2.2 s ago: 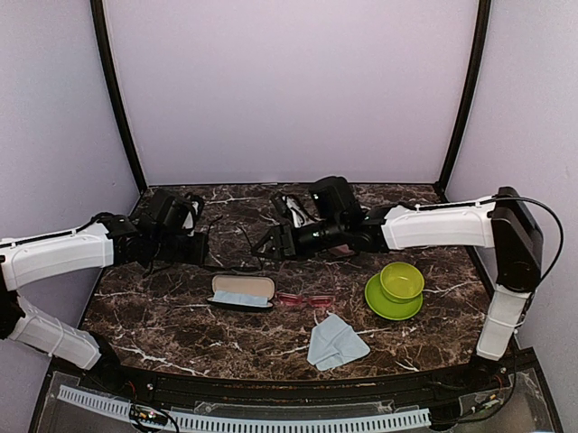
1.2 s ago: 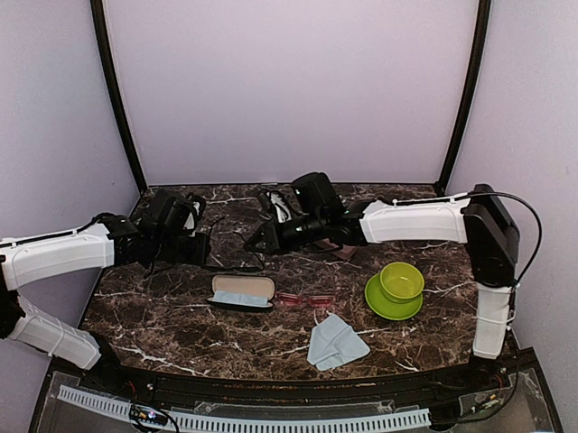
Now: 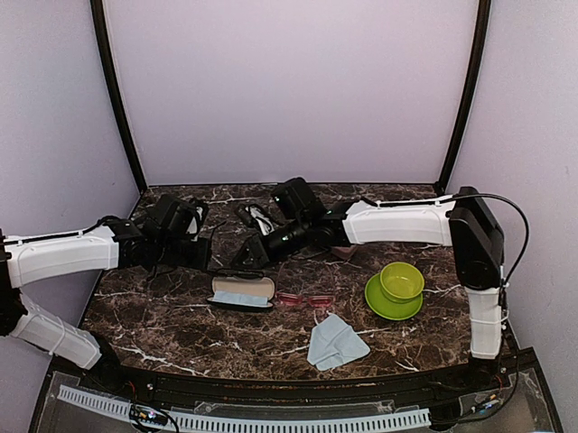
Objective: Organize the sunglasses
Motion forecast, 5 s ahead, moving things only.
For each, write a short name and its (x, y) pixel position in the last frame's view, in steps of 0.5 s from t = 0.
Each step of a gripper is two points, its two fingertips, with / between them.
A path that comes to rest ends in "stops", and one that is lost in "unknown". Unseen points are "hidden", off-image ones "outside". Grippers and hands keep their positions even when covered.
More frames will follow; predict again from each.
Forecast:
black sunglasses: (233, 265) (233, 265) (233, 263) (233, 262) (233, 256) (236, 234) (240, 219) (242, 221) (243, 223) stops
robot's left gripper: (208, 253)/(210, 253) (208, 254)/(209, 254) (207, 252)/(209, 252) (206, 250)/(208, 250) (205, 248)/(207, 248) (207, 214)/(209, 214) (213, 198)/(215, 198) (217, 201)/(218, 201) stops
robot's right gripper: (232, 268)/(238, 267) (239, 264)/(255, 263) (249, 262)/(268, 266) (247, 260)/(263, 263) (251, 265)/(272, 272) (255, 220)/(275, 230) (251, 220)/(271, 229) (251, 230)/(263, 236) stops

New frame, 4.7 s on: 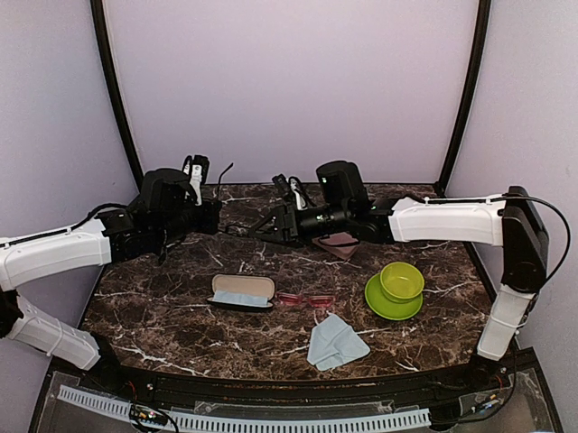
black sunglasses: (244, 225) (245, 227) (245, 227) (245, 229) (245, 230) (245, 233) (245, 240) (246, 245) stops
robot's left gripper: (219, 204)/(221, 204) (219, 206)/(221, 206) (218, 206)/(220, 206) (218, 207)/(219, 207) (218, 207)/(219, 207) (215, 208)/(223, 209) (207, 209)/(232, 212) (195, 202)/(217, 199) (192, 206)/(208, 202) (209, 217)/(221, 215) (224, 224)/(235, 225)
robot's right gripper: (250, 234)/(261, 239) (247, 234)/(262, 241) (247, 235)/(262, 241) (249, 242)/(262, 247) (249, 245)/(261, 248) (250, 246)/(261, 249) (254, 253)/(265, 254) (256, 259)/(267, 259) stops

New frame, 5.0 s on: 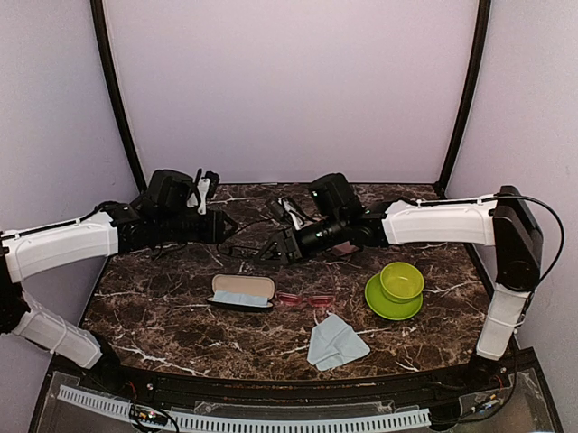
black sunglasses: (247, 248) (249, 250) (251, 251) (252, 260) (252, 269) (251, 280) (247, 282) (247, 273) stops
robot's left gripper: (225, 226)/(236, 226) (228, 231)/(241, 234) (231, 232)/(245, 237) (230, 229)/(247, 237) (233, 227)/(245, 236) (241, 247)/(245, 258) (242, 257)/(247, 273) (241, 252)/(243, 285) (245, 258)/(247, 289) (246, 265)/(247, 288) (245, 264)/(246, 289)
robot's right gripper: (256, 260)/(267, 260) (257, 259)/(268, 259) (258, 258)/(268, 258) (260, 263)/(270, 260) (270, 283)/(278, 272) (269, 292)/(275, 278) (264, 290)/(271, 280) (262, 278)/(270, 280) (260, 279)/(267, 284) stops

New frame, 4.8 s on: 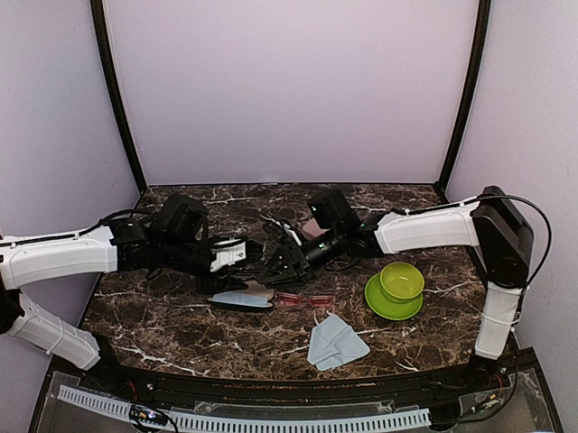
black sunglasses: (246, 275) (245, 278) (244, 279) (246, 279) (246, 279) (246, 279) (244, 281) (241, 283) (238, 285) (241, 287) (241, 292)
robot's left gripper: (246, 266)/(246, 288) (237, 259)/(238, 293) (220, 258)/(224, 294) (245, 258)/(247, 285) (250, 269)/(251, 286) (250, 273)/(250, 286) (248, 274)/(248, 286) (240, 277)/(240, 288) (231, 280)/(232, 291) (242, 282)/(242, 292) (241, 285)/(241, 294)
robot's right gripper: (259, 281)/(266, 287) (259, 282)/(267, 288) (261, 281)/(267, 290) (260, 279)/(267, 288) (260, 280)/(266, 289) (260, 280)/(266, 289) (260, 283)/(270, 293) (267, 286)/(280, 294) (275, 272)/(291, 273) (283, 276)/(298, 275) (287, 279)/(302, 276)

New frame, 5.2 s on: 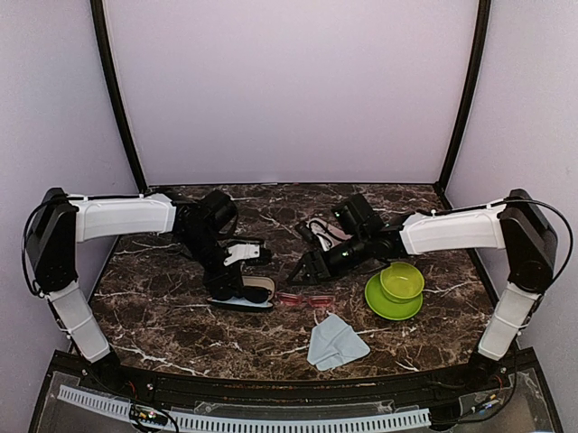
black sunglasses: (240, 293) (241, 295) (240, 300) (241, 304) (241, 304) (241, 304) (240, 303) (241, 305) stops
robot's left gripper: (242, 288)/(242, 296) (243, 290)/(242, 298) (242, 294)/(241, 302) (242, 301)/(243, 308) (243, 302)/(244, 311) (242, 300)/(244, 313) (243, 296)/(246, 315) (245, 301)/(248, 324) (245, 299)/(247, 326) (246, 297)/(248, 327) (247, 301)/(249, 332)
robot's right gripper: (289, 282)/(304, 280) (290, 283)/(305, 280) (291, 284)/(305, 281) (291, 284)/(305, 282) (290, 283)/(305, 281) (290, 285)/(304, 282) (288, 290)/(302, 287) stops

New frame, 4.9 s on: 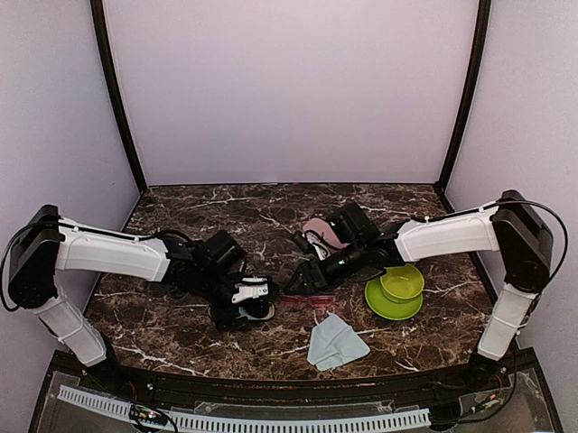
robot's left gripper: (248, 300)/(249, 330) (246, 302)/(248, 335) (243, 299)/(246, 336) (243, 297)/(246, 334) (243, 290)/(247, 329) (243, 288)/(247, 326) (243, 292)/(247, 326) (244, 299)/(248, 331) (244, 294)/(249, 330) (242, 282)/(251, 322) (208, 283)/(233, 309)
robot's right gripper: (285, 292)/(299, 290) (284, 293)/(298, 291) (280, 294)/(294, 291) (280, 296)/(294, 293) (279, 298)/(292, 296) (278, 298)/(292, 296) (277, 299)/(291, 297) (277, 299)/(291, 297) (277, 300)/(291, 297) (277, 297)/(291, 294) (269, 305)/(284, 300)

